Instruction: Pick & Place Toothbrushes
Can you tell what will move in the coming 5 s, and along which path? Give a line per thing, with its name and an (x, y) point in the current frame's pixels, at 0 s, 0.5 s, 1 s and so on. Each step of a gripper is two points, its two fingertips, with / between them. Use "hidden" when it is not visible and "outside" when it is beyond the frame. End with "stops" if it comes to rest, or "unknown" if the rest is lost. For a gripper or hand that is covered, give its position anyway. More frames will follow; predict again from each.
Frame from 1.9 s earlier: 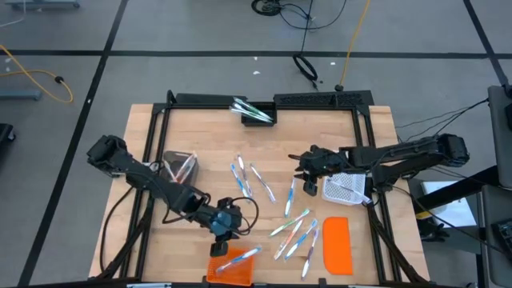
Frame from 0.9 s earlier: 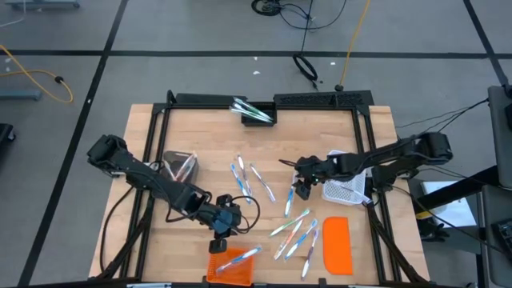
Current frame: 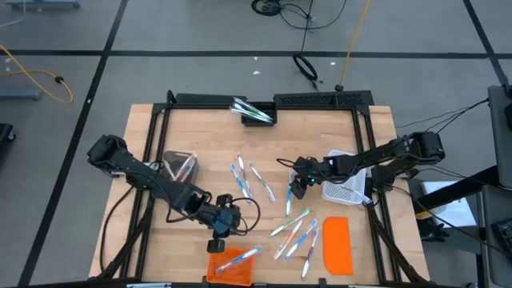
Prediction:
blue and white toothbrush: (290, 195) (289, 194) (289, 192) (290, 176) (288, 165) stops
robot's left gripper: (236, 229)/(236, 234) (236, 229)/(235, 234) (236, 228)/(235, 233) (248, 213)/(248, 218) (269, 191)/(269, 196) (277, 174)/(277, 179) (283, 163)/(284, 167) (284, 162)/(284, 172) (289, 160)/(290, 172) (290, 159)/(291, 169) (290, 164)/(291, 165)
robot's right gripper: (289, 184)/(294, 177) (287, 183)/(291, 178) (289, 180)/(289, 180) (287, 165)/(287, 165) (287, 153)/(287, 153) stops

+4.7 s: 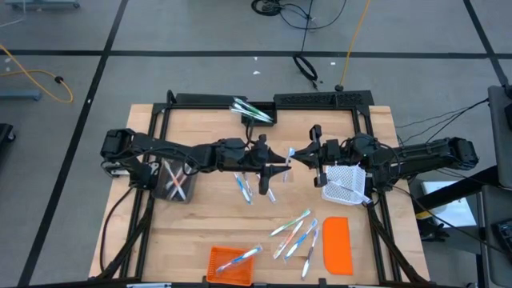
blue and white toothbrush: (288, 165) (288, 165) (275, 177) (260, 191) (247, 209) (243, 235) (241, 257) (241, 258) (246, 262) stops
robot's left gripper: (290, 162)/(291, 167) (290, 164)/(290, 165) (282, 166)/(283, 167) (259, 177)/(259, 179) (243, 214)/(243, 215) (243, 246)/(243, 248) (245, 258)/(245, 258) (240, 253)/(240, 258) (239, 249)/(240, 258) (237, 237)/(238, 246) (235, 208)/(235, 217)

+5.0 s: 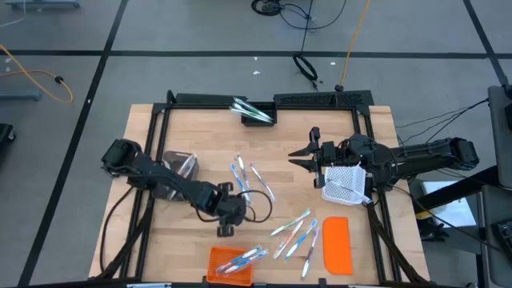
blue and white toothbrush: (241, 183) (241, 183) (241, 183) (241, 183) (241, 183) (241, 183) (243, 181) (245, 178) (249, 174) (257, 166) (266, 158)
robot's left gripper: (235, 208)/(235, 217) (240, 190)/(239, 199) (240, 185)/(238, 192) (242, 183)/(239, 190) (243, 185)/(239, 192) (244, 185)/(240, 192) (244, 189)/(242, 193) (240, 191)/(240, 191) (247, 183)/(247, 183) (269, 163)/(269, 164) (275, 159)/(275, 159)

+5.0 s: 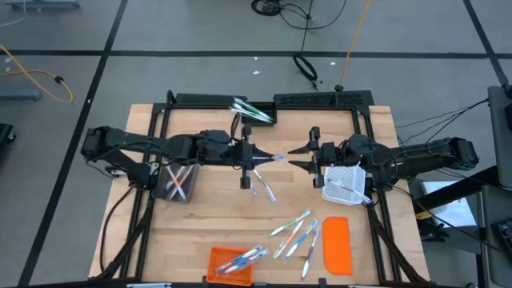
blue and white toothbrush: (266, 158) (269, 160) (271, 160) (271, 161) (271, 166) (271, 170) (276, 195) (266, 231) (250, 254) (236, 263) (232, 264)
robot's left gripper: (275, 159)/(275, 159) (280, 160)/(280, 161) (280, 160)/(280, 161) (280, 158)/(280, 159) (280, 157)/(280, 160) (273, 152)/(273, 164) (262, 152)/(262, 163) (261, 152)/(262, 163) (261, 150)/(261, 161) (259, 157)/(259, 168) (257, 162)/(257, 173)
robot's right gripper: (289, 161)/(288, 153) (285, 161)/(284, 150) (282, 163)/(281, 152) (282, 160)/(282, 158) (282, 160)/(282, 159) (281, 165)/(281, 165) (284, 191)/(284, 190) (275, 222)/(275, 222) (261, 249)/(261, 248) (242, 262)/(242, 261) (238, 266)/(237, 262)

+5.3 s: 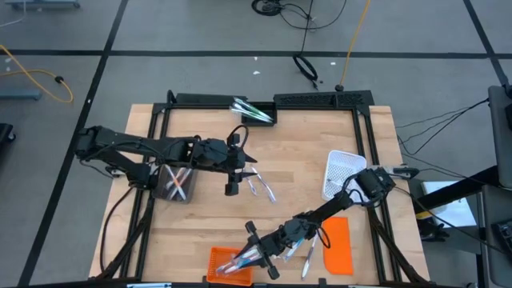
green and white toothbrush: (290, 222) (290, 222) (290, 222) (290, 222) (290, 222) (290, 222) (289, 222) (289, 220) (286, 216) (280, 205) (282, 188)
robot's right gripper: (239, 268)/(235, 259) (239, 265)/(236, 257) (241, 252)/(240, 248) (248, 253)/(246, 246) (258, 249)/(255, 238) (280, 231)/(279, 222) (289, 223)/(289, 215) (293, 223)/(293, 216) (290, 220)/(290, 220) (286, 205)/(286, 204) (285, 189)/(285, 188)

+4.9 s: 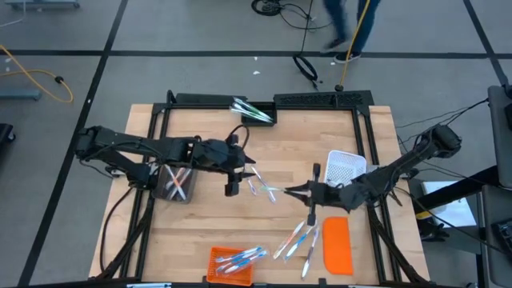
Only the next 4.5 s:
green and white toothbrush: (282, 190) (283, 180) (284, 177) (284, 177) (283, 177) (267, 145) (262, 110) (260, 109) (257, 113) (254, 116)
robot's left gripper: (256, 163)/(256, 174) (268, 165)/(267, 178) (270, 164)/(269, 177) (274, 172)/(274, 173) (274, 172)/(274, 172) (269, 143)/(269, 143) (263, 107)/(263, 107) (263, 98)/(263, 98) (261, 99)/(263, 100) (256, 104)/(261, 109)
robot's right gripper: (285, 190)/(285, 190) (284, 181)/(284, 180) (283, 177)/(283, 176) (283, 177)/(283, 176) (282, 180)/(283, 175) (282, 185)/(284, 176) stops

